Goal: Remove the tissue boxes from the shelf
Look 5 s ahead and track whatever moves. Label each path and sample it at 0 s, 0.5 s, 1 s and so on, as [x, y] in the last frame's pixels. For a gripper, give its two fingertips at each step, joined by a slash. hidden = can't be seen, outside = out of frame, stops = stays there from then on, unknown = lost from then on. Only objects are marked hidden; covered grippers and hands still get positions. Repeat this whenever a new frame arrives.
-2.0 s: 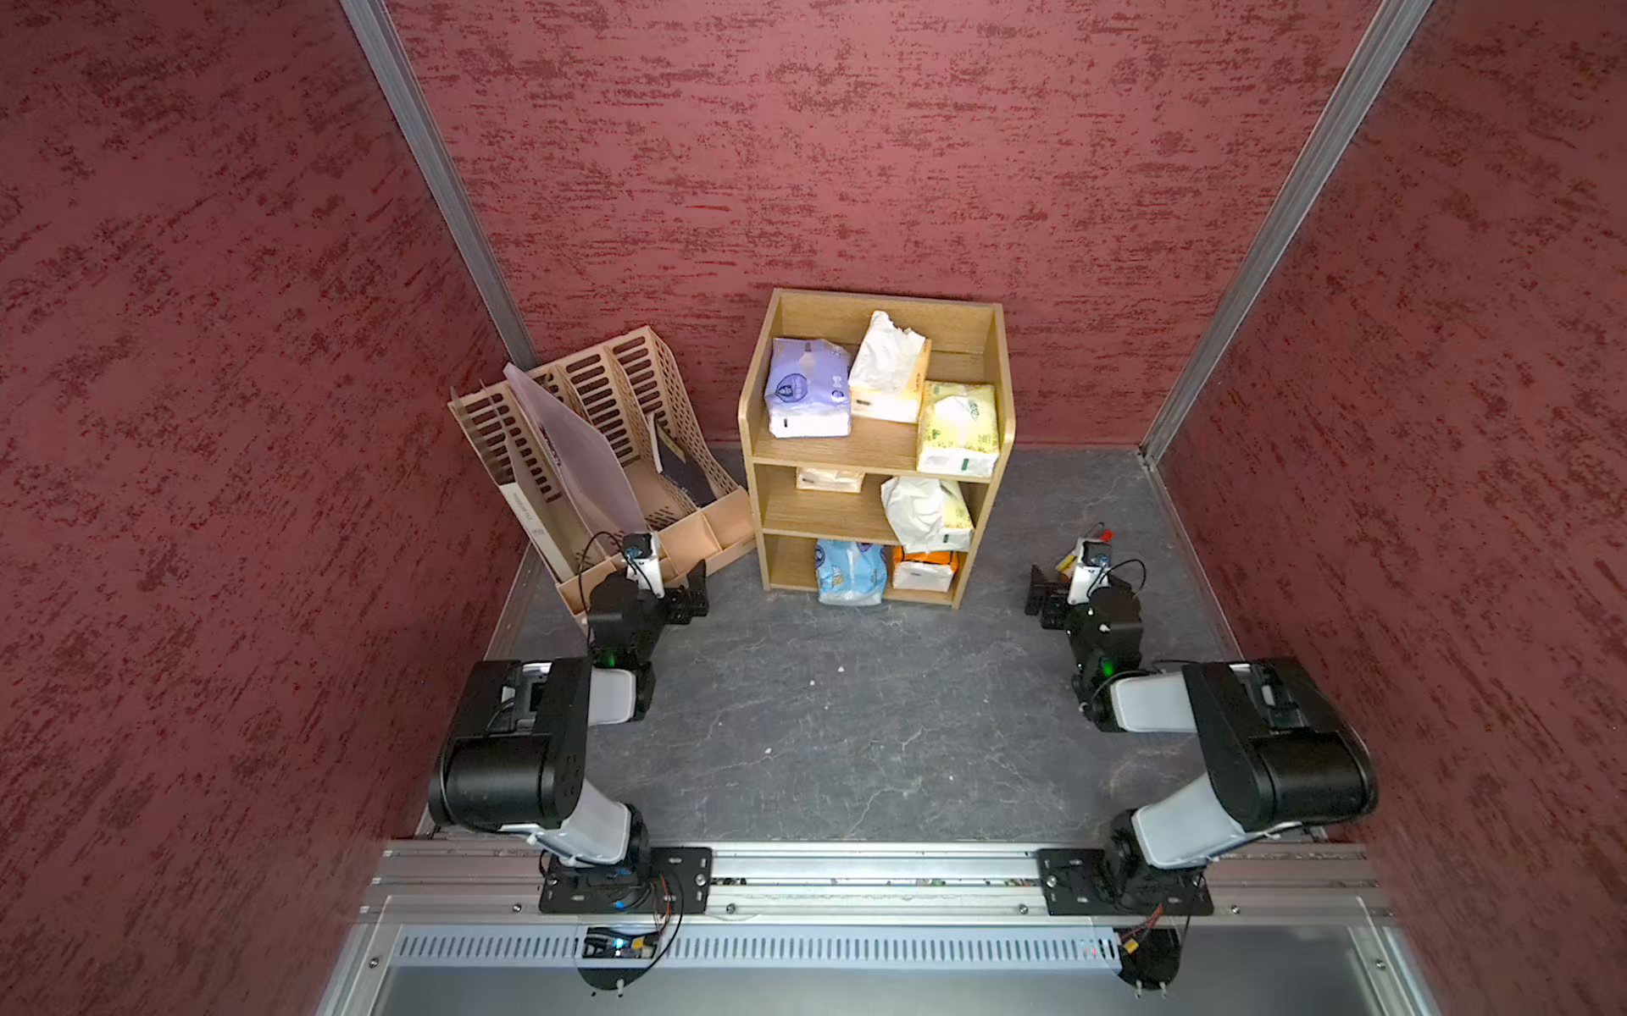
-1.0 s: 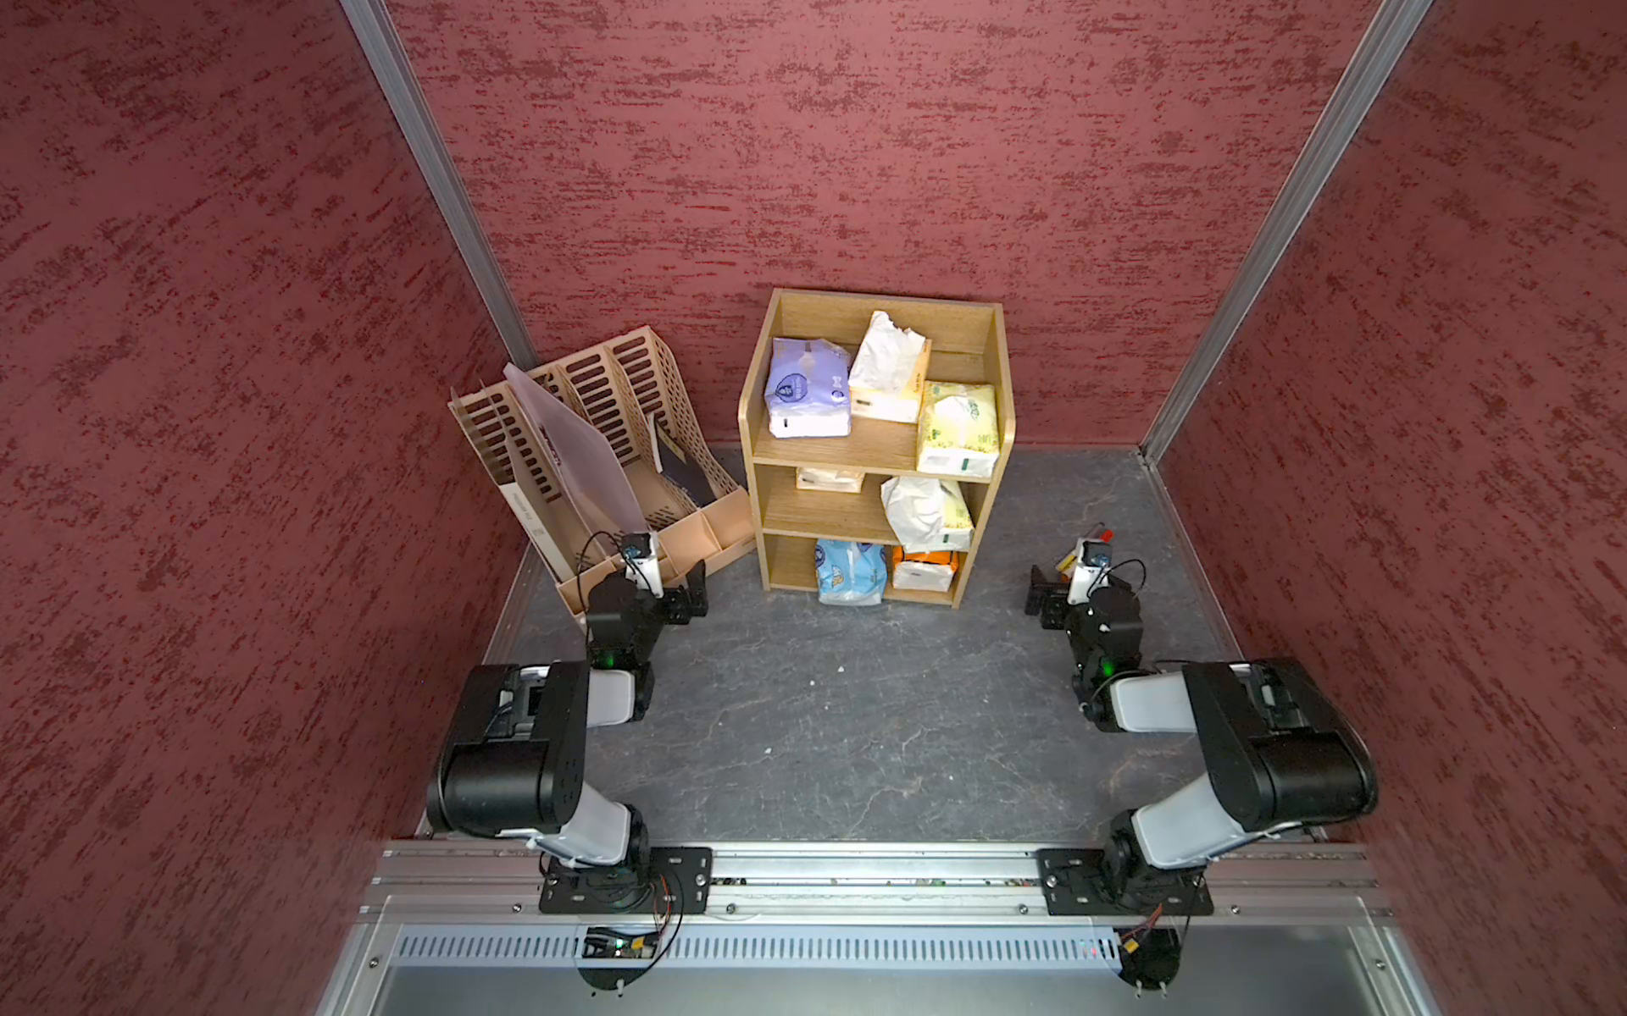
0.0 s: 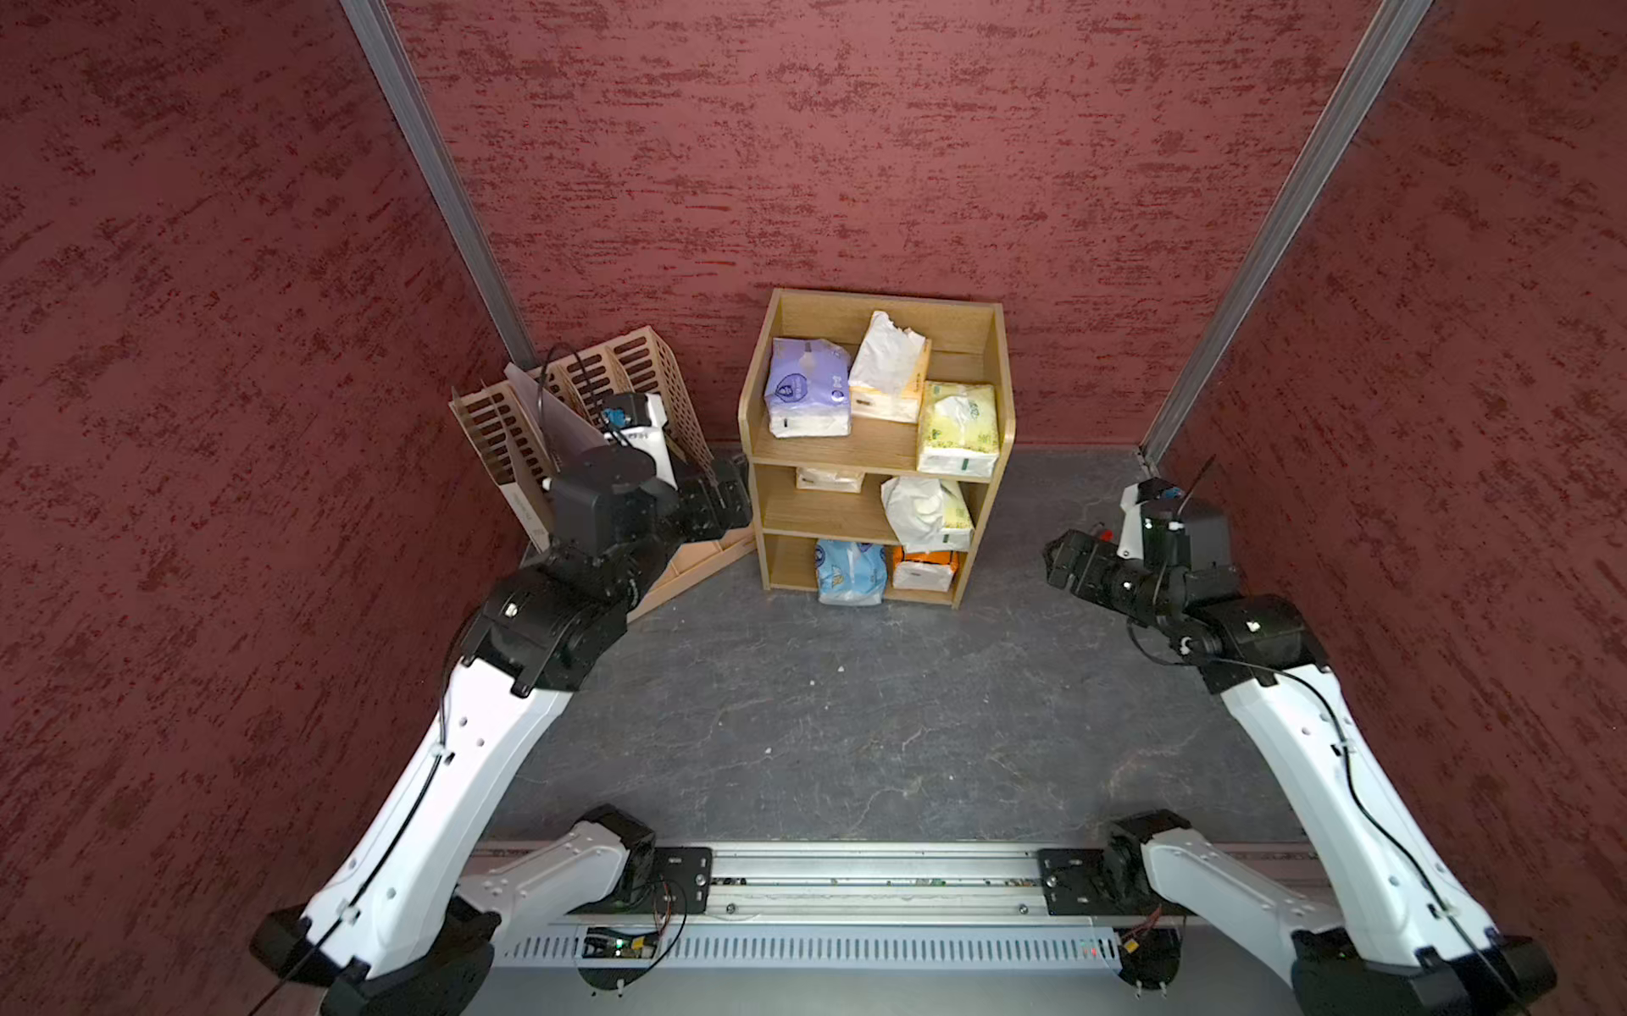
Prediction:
robot's left gripper: [669, 471]/[746, 460] [719, 425]/[796, 414] [712, 427]/[781, 409] [723, 428]/[785, 404] [724, 442]/[785, 419] [722, 440]/[783, 418] [705, 439]/[768, 419] [687, 437]/[753, 417] [694, 448]/[758, 428] [695, 444]/[759, 424] [658, 444]/[730, 430]
robot's right gripper: [1046, 550]/[1107, 572] [953, 523]/[1002, 532] [905, 433]/[949, 447] [830, 400]/[869, 412] [826, 397]/[859, 409] [823, 400]/[846, 408] [831, 407]/[831, 407] [841, 414]/[842, 414] [827, 423]/[862, 434] [839, 435]/[839, 435] [850, 430]/[850, 430]

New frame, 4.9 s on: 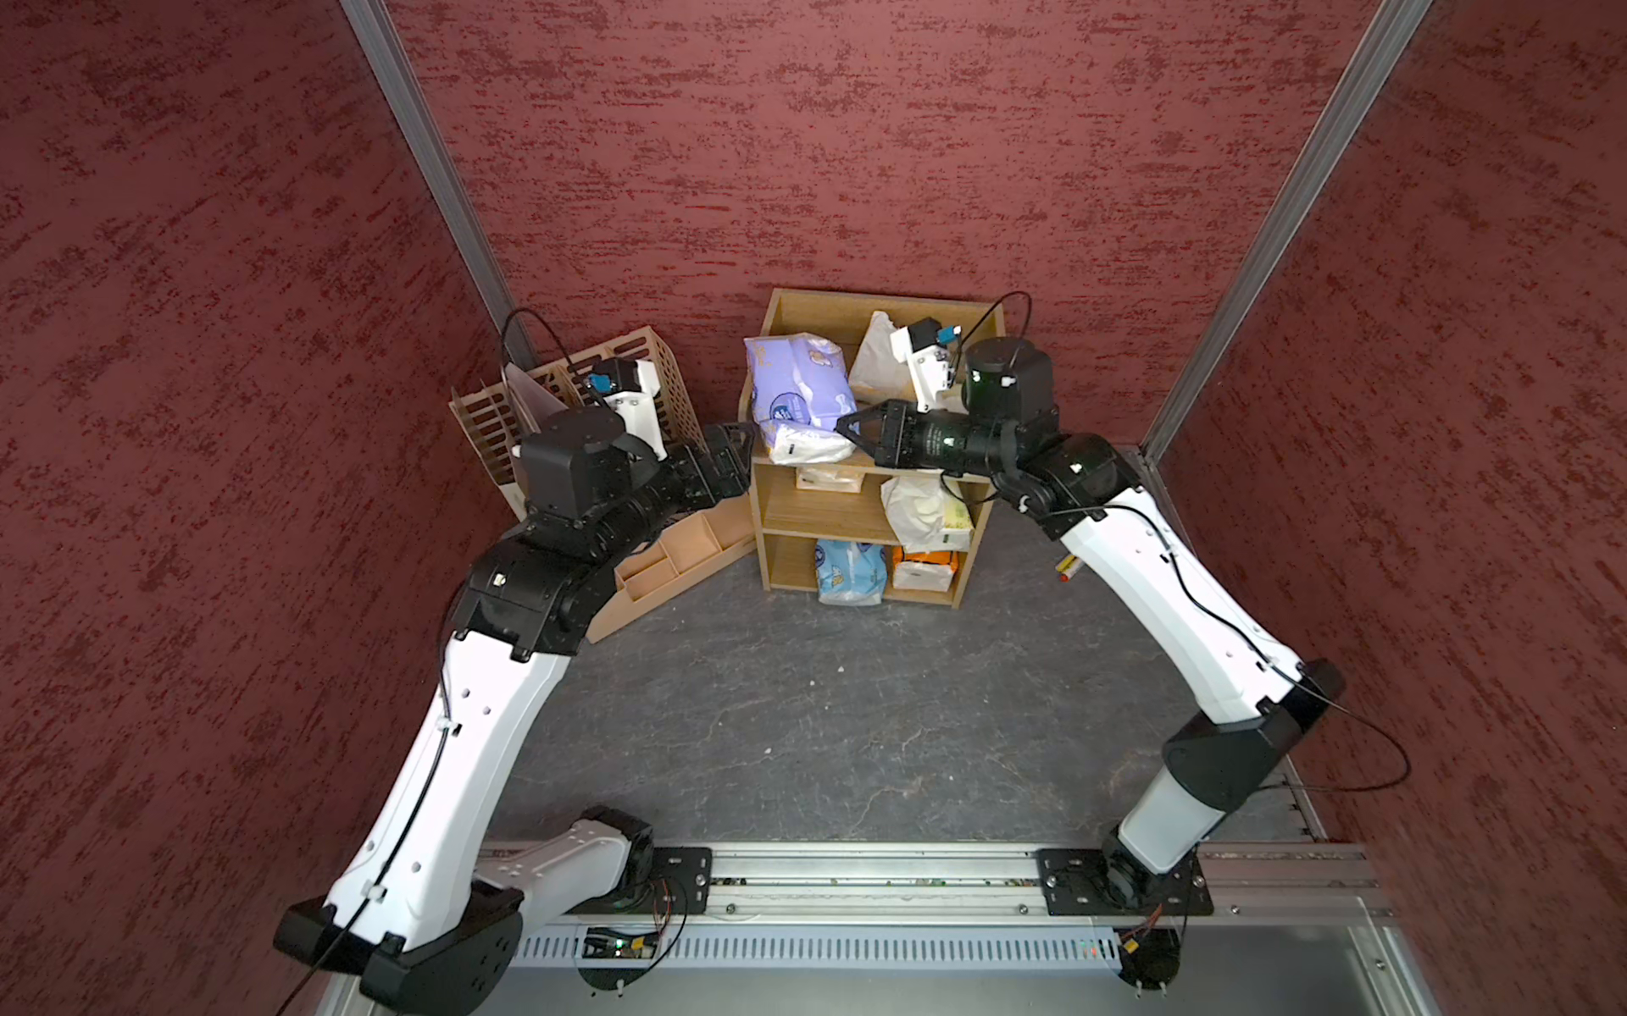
purple tissue pack: [801, 399] [792, 506] [763, 660] [749, 689] [747, 688] [747, 688] [747, 688] [747, 688] [721, 675] stops
robot's left gripper: [682, 443]/[751, 428] [591, 457]/[668, 433] [598, 497]/[666, 462] [615, 502]/[683, 468] [639, 482]/[704, 449] [670, 484]/[736, 454] [635, 509]/[707, 481] [652, 489]/[719, 463] [657, 516]/[721, 498] [689, 489]/[747, 465] [706, 445]/[761, 420]
robot's right gripper: [843, 424]/[843, 424] [815, 560]/[815, 560] [796, 681]/[796, 681] [777, 688]/[800, 666] [818, 683]/[839, 666] [788, 696]/[809, 683] [785, 672]/[806, 660] [818, 698]/[837, 694] [771, 667]/[792, 665] [771, 630]/[799, 626] [814, 507]/[852, 498]

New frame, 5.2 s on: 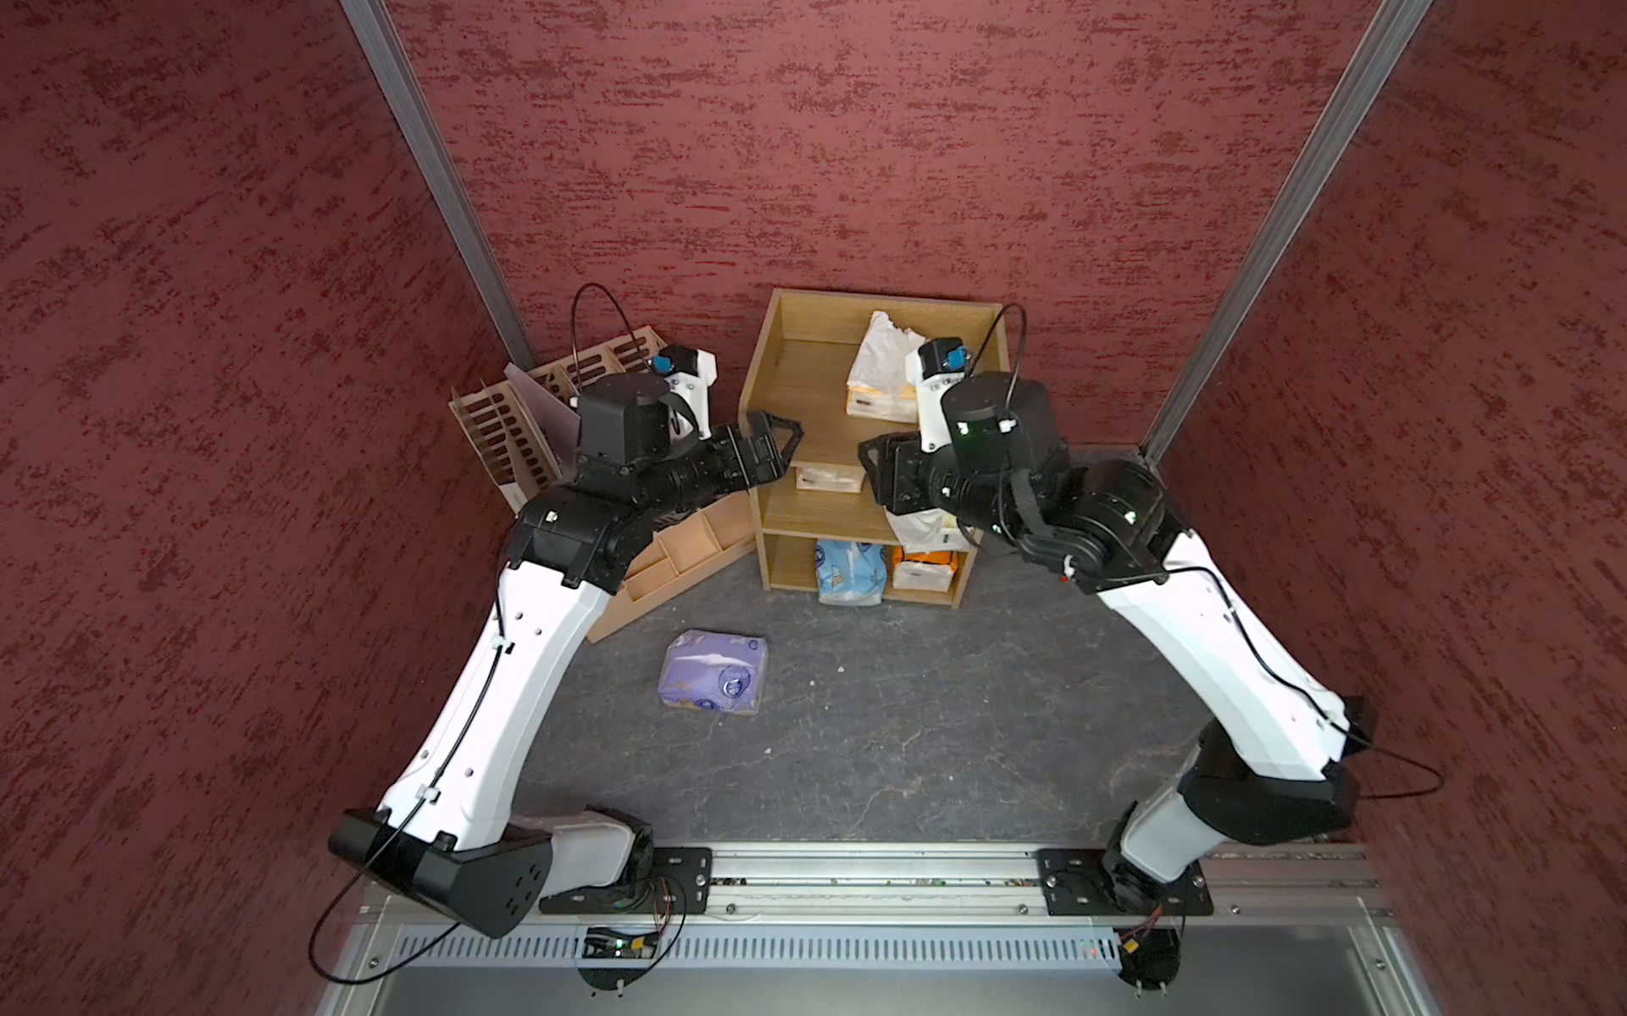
yellow tissue pack: hidden hidden hidden [946, 429] [943, 428] [943, 427] [942, 426] [937, 422] [930, 433] [878, 477] [836, 638]
robot's left gripper: [737, 443]/[797, 428] [699, 451]/[763, 444] [719, 452]/[778, 441] [718, 450]/[776, 441] [726, 451]/[782, 440] [728, 452]/[783, 441] [731, 450]/[786, 439] [731, 450]/[786, 439] [731, 450]/[786, 439] [697, 446]/[751, 429] [658, 454]/[714, 433]
robot's right gripper: [863, 449]/[902, 443] [911, 415]/[956, 413] [887, 453]/[931, 448] [841, 438]/[883, 436] [998, 440]/[1034, 452] [953, 438]/[989, 455] [950, 439]/[985, 457] [943, 443]/[965, 456] [962, 454]/[964, 455] [915, 489]/[916, 489] [884, 669]/[886, 668]

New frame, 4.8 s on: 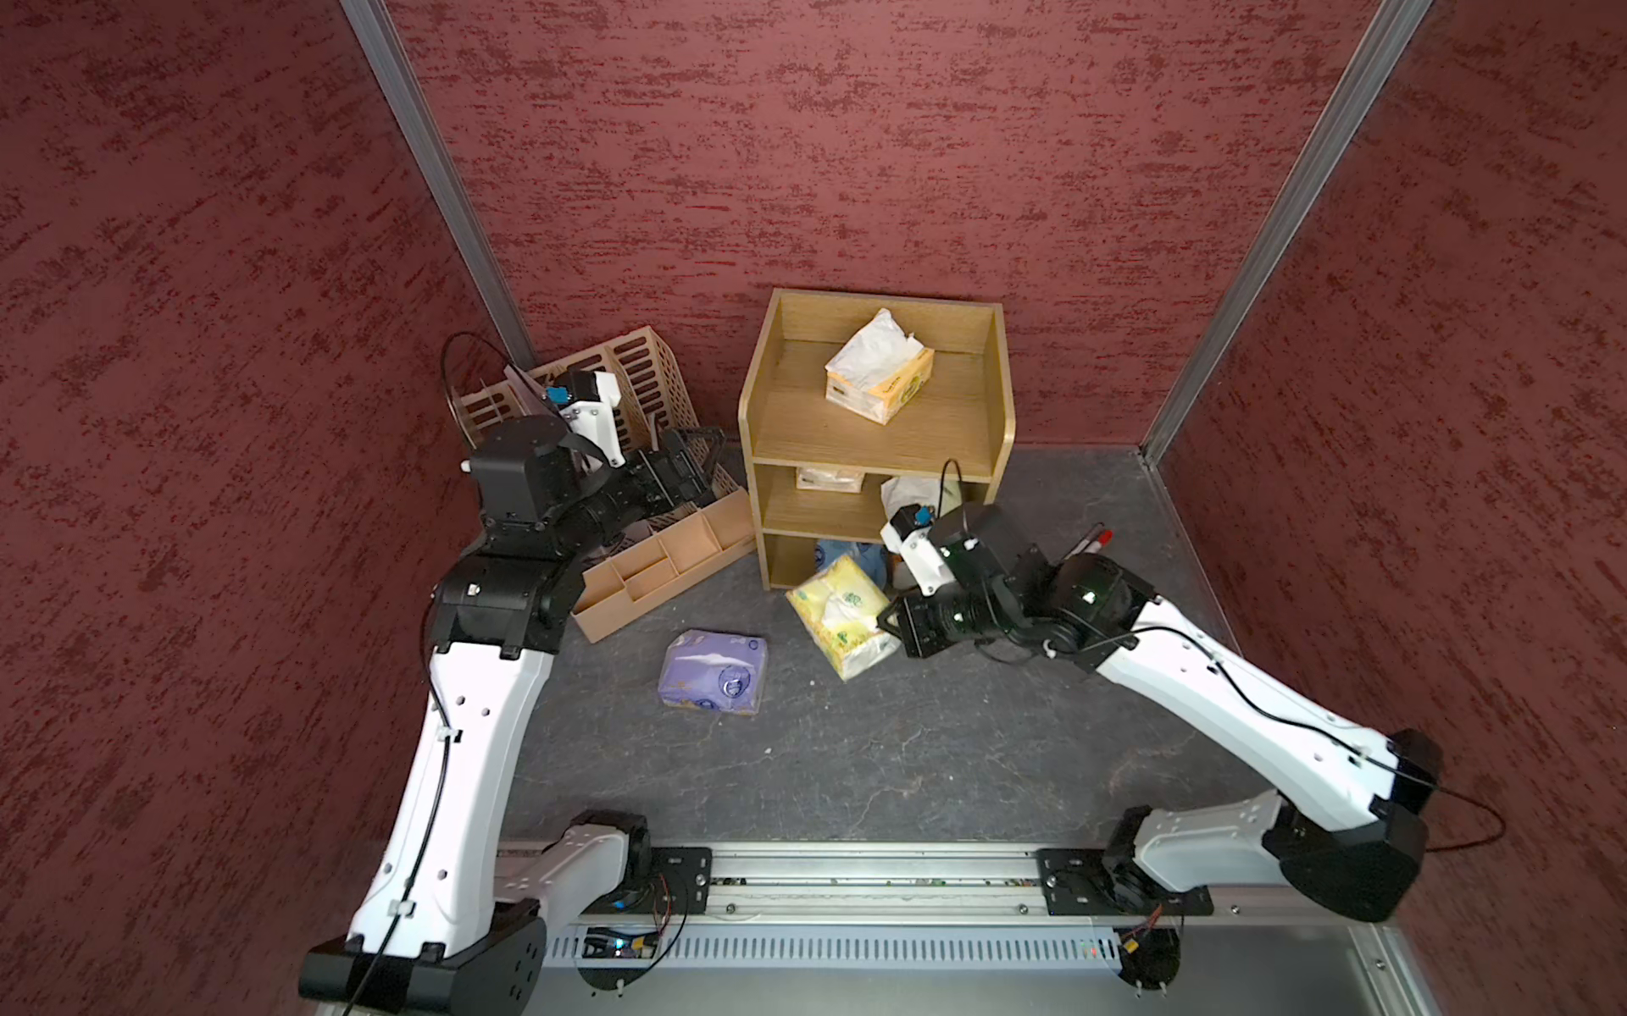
yellow tissue pack: [844, 617] [819, 679] [816, 691] [814, 691] [810, 682] stops
robot's left gripper: [664, 455]/[721, 434] [660, 442]/[715, 418] [662, 455]/[717, 433] [666, 476]/[718, 452] [670, 469]/[720, 444] [685, 457]/[729, 428] [730, 456]/[772, 429] stops
robot's right gripper: [883, 619]/[885, 618] [842, 684]/[850, 680] [864, 674]/[893, 665] [883, 731]/[908, 728] [862, 677]/[888, 678] [875, 611]/[906, 612] [858, 445]/[895, 451] [899, 382]/[934, 401] [881, 375]/[909, 395] [879, 388]/[900, 402] [887, 391]/[888, 391]

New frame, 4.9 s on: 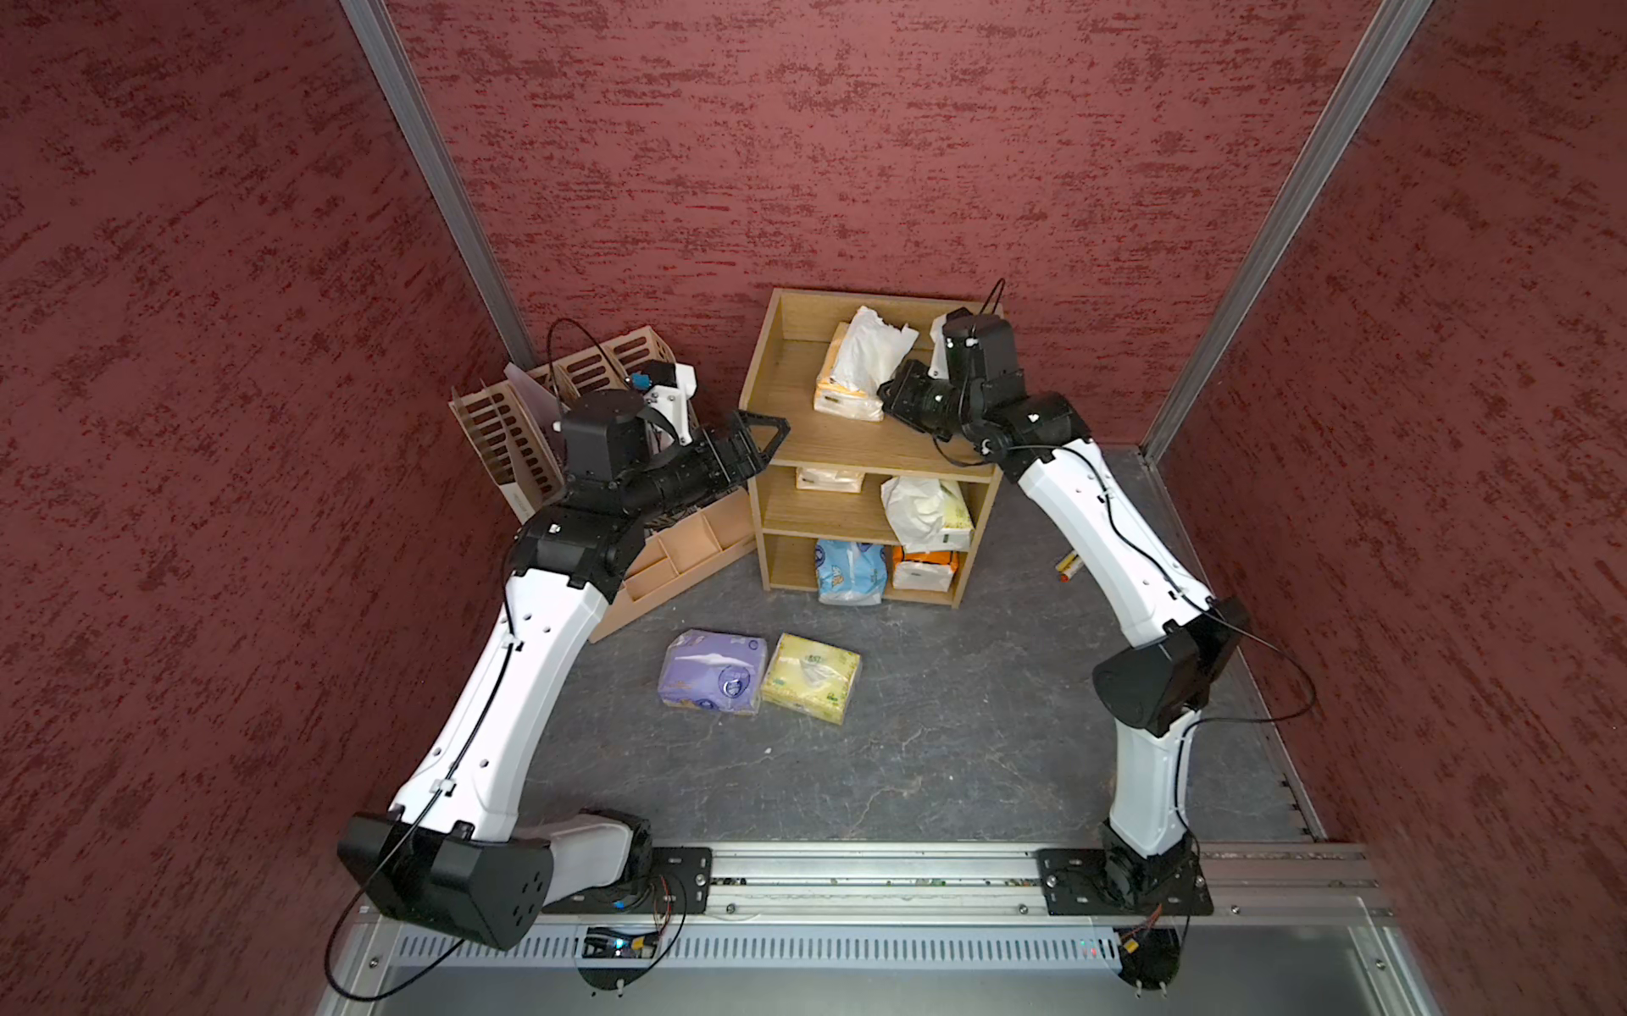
light orange tissue box with white tissue: [862, 366] [869, 404] [869, 414] [869, 417] [867, 431] [892, 559] [918, 689] [930, 729] [938, 734] [937, 734] [919, 727]
robot's left gripper: [743, 451]/[786, 426] [722, 457]/[768, 431] [720, 461]/[766, 434] [720, 462]/[767, 435] [712, 464]/[758, 436] [685, 484]/[730, 454] [701, 507]/[751, 477] [743, 541]/[805, 518] [658, 517]/[718, 483] [683, 503]/[733, 467] [679, 511]/[728, 479]
robot's right gripper: [886, 389]/[886, 390] [900, 422]/[900, 422] [892, 428]/[919, 437] [886, 442]/[905, 448] [894, 441]/[895, 441] [937, 542]/[937, 542] [953, 691]/[953, 691] [952, 708]/[962, 706] [970, 662]/[997, 660] [1031, 745]/[1039, 746] [973, 754]/[986, 758]

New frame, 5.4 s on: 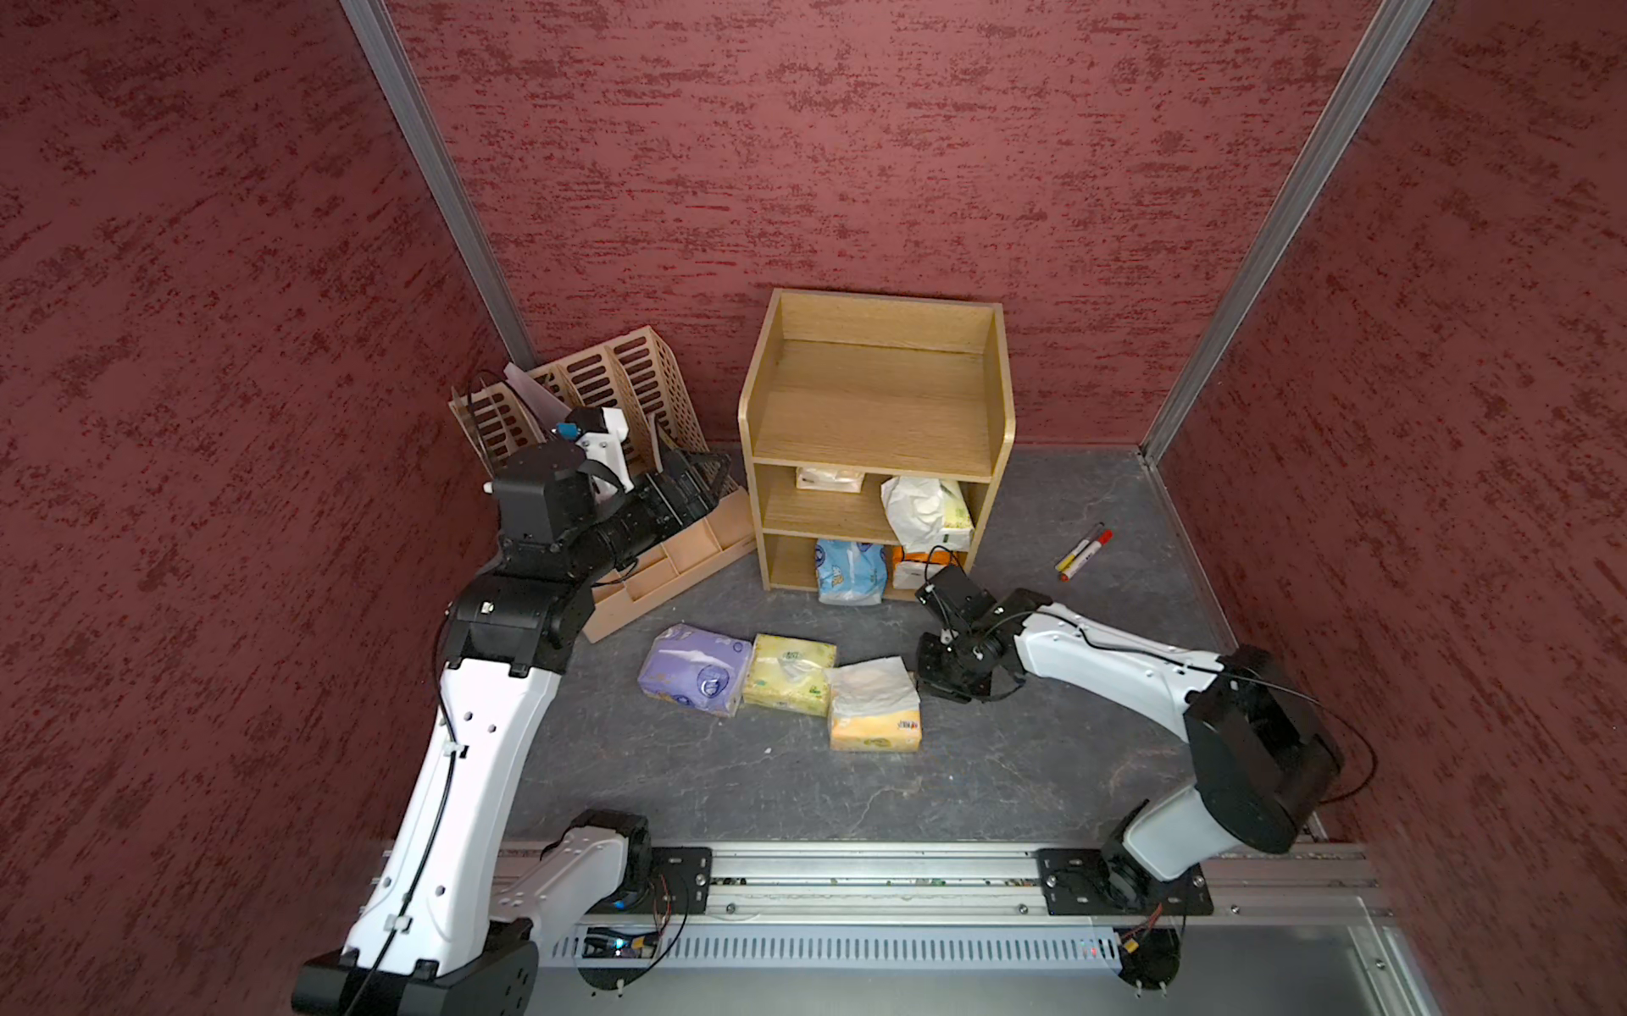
wooden shelf: [877, 442] [877, 442] [877, 442] [877, 442] [877, 442] [882, 442] [900, 443] [930, 447] stops
pale yellow tissue box with white tissue: [928, 513] [928, 513] [928, 513] [928, 513] [928, 513] [933, 513] [952, 513] [986, 511] stops
small cream tissue box: [829, 478] [829, 478] [829, 478] [829, 478] [829, 478] [833, 478] [848, 483] [875, 493] stops
blue tissue pack: [852, 571] [852, 571] [852, 571] [852, 571] [852, 571] [855, 572] [870, 576] [902, 584] stops
bright orange tissue pack: [925, 569] [925, 569] [925, 569] [925, 569] [925, 569] [929, 569] [943, 568] [971, 566] stops
robot's left gripper: [679, 491]/[727, 459] [696, 472]/[742, 440] [720, 448]/[765, 419] [761, 445]/[810, 425] [697, 428]/[754, 407] [744, 415]/[790, 392] [782, 425]/[835, 407] [804, 439]/[860, 429] [799, 456]/[854, 447] stops
robot's right gripper: [919, 688]/[930, 692] [950, 649]/[971, 662] [947, 567]/[963, 589] [976, 537]/[987, 562] [985, 551]/[996, 577] [971, 559]/[984, 584] [971, 562]/[985, 587] [1009, 528]/[1026, 558] [990, 509]/[1007, 542] [987, 509]/[997, 530] [1003, 523]/[1003, 523]

